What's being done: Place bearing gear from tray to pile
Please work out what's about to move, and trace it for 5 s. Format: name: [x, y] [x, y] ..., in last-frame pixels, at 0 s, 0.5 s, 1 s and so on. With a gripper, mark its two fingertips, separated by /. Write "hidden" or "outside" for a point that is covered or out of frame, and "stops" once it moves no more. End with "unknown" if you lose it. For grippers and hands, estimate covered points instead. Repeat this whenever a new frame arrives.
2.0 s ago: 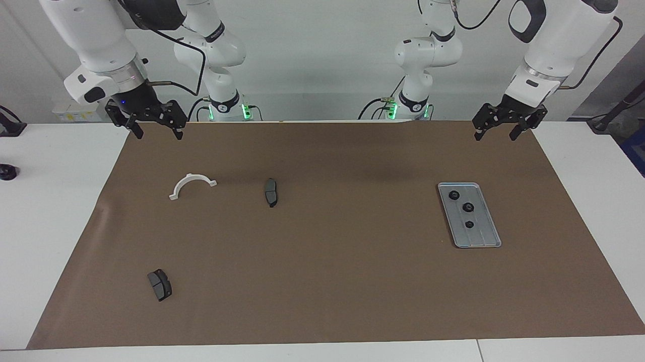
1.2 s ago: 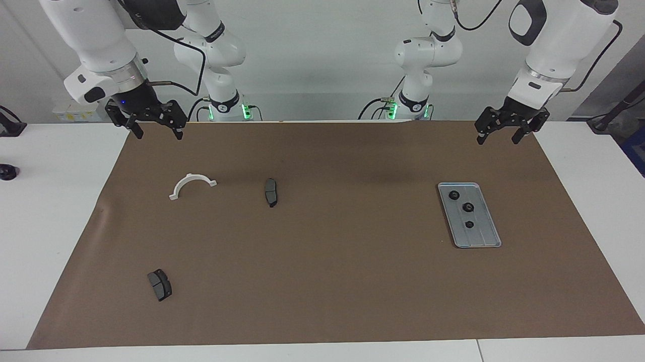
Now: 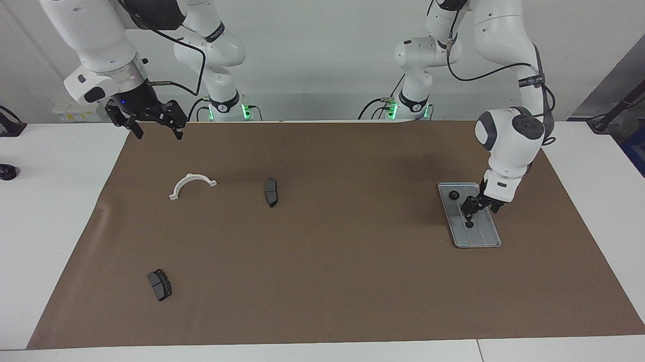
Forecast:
small black bearing gear: [470, 224] [470, 224] [470, 224] [470, 224] [477, 223] [442, 224] [364, 228] [341, 228] stops
robot's left gripper: [470, 220]/[494, 212] [467, 230]/[485, 225] [470, 230]/[480, 227] [472, 230]/[477, 228] [480, 227]/[485, 225] [428, 228]/[433, 226] [356, 233]/[362, 230] [340, 233]/[346, 231] [336, 234]/[349, 230] [367, 237]/[389, 225] [453, 222]/[469, 203]
robot's right gripper: [142, 136]/[178, 137] [142, 136]/[178, 137] [142, 136]/[178, 137] [142, 136]/[179, 137] [141, 136]/[178, 137] [143, 136]/[179, 137] [150, 136]/[187, 136] [154, 136]/[191, 135] [156, 138]/[193, 137] [163, 155]/[199, 153] [214, 200]/[249, 199]

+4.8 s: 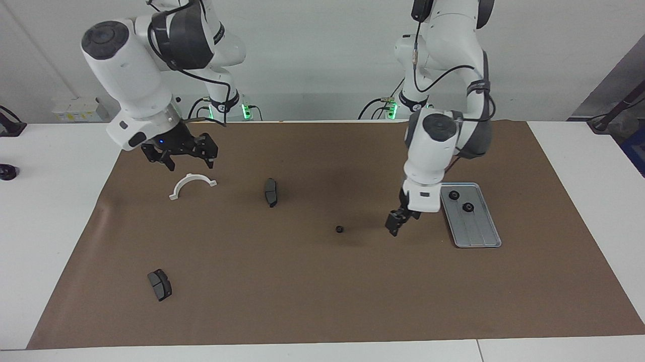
small black bearing gear: [340, 229] [340, 229] [340, 229] [340, 229] [340, 229] [340, 229] [340, 229] [340, 229] [340, 229] [335, 232] [299, 244]
black bearing gear: [469, 207] [469, 207] [469, 207] [469, 207] [469, 207] [469, 207] [469, 207] [472, 208] [478, 210] [481, 214] [445, 222]
robot's left gripper: [429, 228]/[446, 211] [472, 214]/[485, 194] [462, 208]/[473, 192] [462, 207]/[472, 196] [465, 209]/[474, 199] [466, 210]/[471, 204] [472, 211]/[477, 206] [474, 212]/[479, 206] [475, 212]/[480, 207] [486, 216]/[491, 210] [439, 226]/[446, 221]
robot's right gripper: [191, 184]/[226, 182] [245, 221]/[279, 219] [301, 241]/[331, 238] [319, 232]/[349, 228] [321, 233]/[350, 229] [322, 235]/[349, 231] [327, 234]/[349, 231] [331, 233]/[347, 231] [335, 233]/[343, 232] [333, 235]/[340, 234] [291, 249]/[298, 247]

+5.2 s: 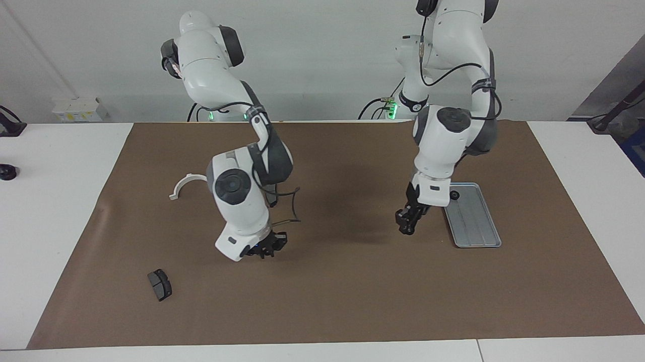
small black bearing gear: [266, 252] [216, 259] [190, 249] [188, 237] [190, 231] stops
black bearing gear: [405, 229] [350, 239] [334, 240] stops
robot's left gripper: [405, 232]/[412, 227] [344, 244]/[352, 239] [331, 243]/[338, 238] [325, 244]/[341, 235] [370, 246]/[387, 229] [456, 226]/[471, 208] [464, 210]/[482, 198] [451, 200]/[469, 192] [452, 199]/[464, 194] [452, 203]/[464, 199] [455, 203]/[461, 201]
robot's right gripper: [264, 256]/[272, 254] [208, 262]/[216, 260] [185, 252]/[193, 251] [184, 237]/[192, 235] [177, 235]/[198, 231] [212, 238]/[234, 234] [279, 235]/[299, 231] [314, 246]/[331, 243] [325, 250]/[341, 246] stops

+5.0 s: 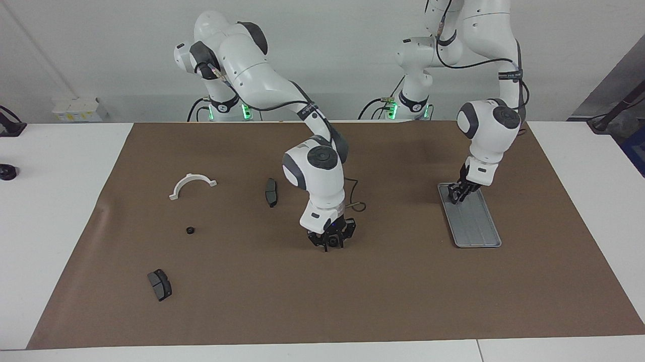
black bearing gear: [333, 241] [333, 241] [315, 248] [289, 257] [219, 274] [200, 276] stops
black bearing gear: [455, 195] [465, 193] [469, 195] [456, 200] [352, 229] [334, 233] stops
robot's left gripper: [455, 203]/[461, 201] [464, 201]/[470, 198] [480, 196]/[486, 193] [428, 214]/[434, 211] [348, 238]/[354, 235] [334, 239]/[340, 237] [331, 239]/[341, 235] [356, 238]/[377, 227] [423, 226]/[445, 217] [482, 204]/[506, 198] [520, 171]/[551, 170]
robot's right gripper: [326, 250]/[340, 246] [327, 249]/[338, 247] [319, 248]/[328, 247] [251, 271]/[262, 268] [212, 278]/[222, 275] [193, 281]/[204, 278] [190, 280]/[214, 273] [237, 266]/[260, 261] [303, 243]/[323, 239] [330, 241]/[347, 237] [325, 246]/[342, 242]

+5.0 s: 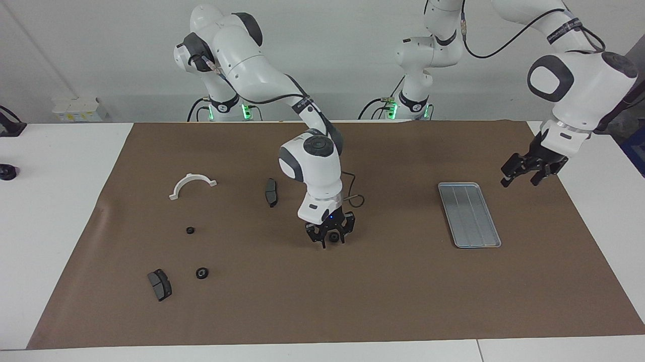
black bearing gear: [334, 237] [334, 237] [334, 237] [309, 248] [267, 258] [233, 256] [227, 241] [230, 235] stops
robot's left gripper: [518, 174]/[548, 173] [505, 154]/[538, 154] [483, 155]/[516, 154] [483, 155]/[515, 154] [489, 154]/[520, 153] [490, 154]/[521, 152] [488, 144]/[521, 144] [486, 140]/[519, 140] [491, 140]/[524, 139] [491, 139]/[524, 139] [491, 134]/[523, 133]
robot's right gripper: [325, 246]/[342, 242] [328, 245]/[342, 242] [331, 245]/[339, 243] [316, 251]/[324, 248] [262, 265]/[272, 263] [218, 257]/[227, 255] [223, 244]/[232, 242] [222, 242]/[237, 239] [206, 237]/[236, 232] [182, 210]/[217, 206] [173, 177]/[209, 174]

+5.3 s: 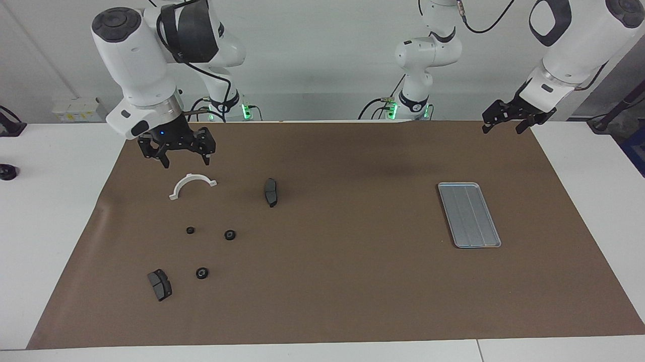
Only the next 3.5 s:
robot's left gripper: [487, 130]/[518, 130] [488, 129]/[518, 130] [484, 129]/[515, 130] [478, 127]/[510, 129] [472, 125]/[501, 125] [475, 121]/[504, 121] [485, 118]/[515, 118] [489, 118]/[521, 118]
robot's right gripper: [168, 166]/[205, 163] [161, 150]/[200, 148] [154, 149]/[192, 148] [150, 149]/[188, 148] [145, 148]/[182, 148] [139, 148]/[177, 148] [142, 145]/[180, 145] [145, 141]/[182, 142]

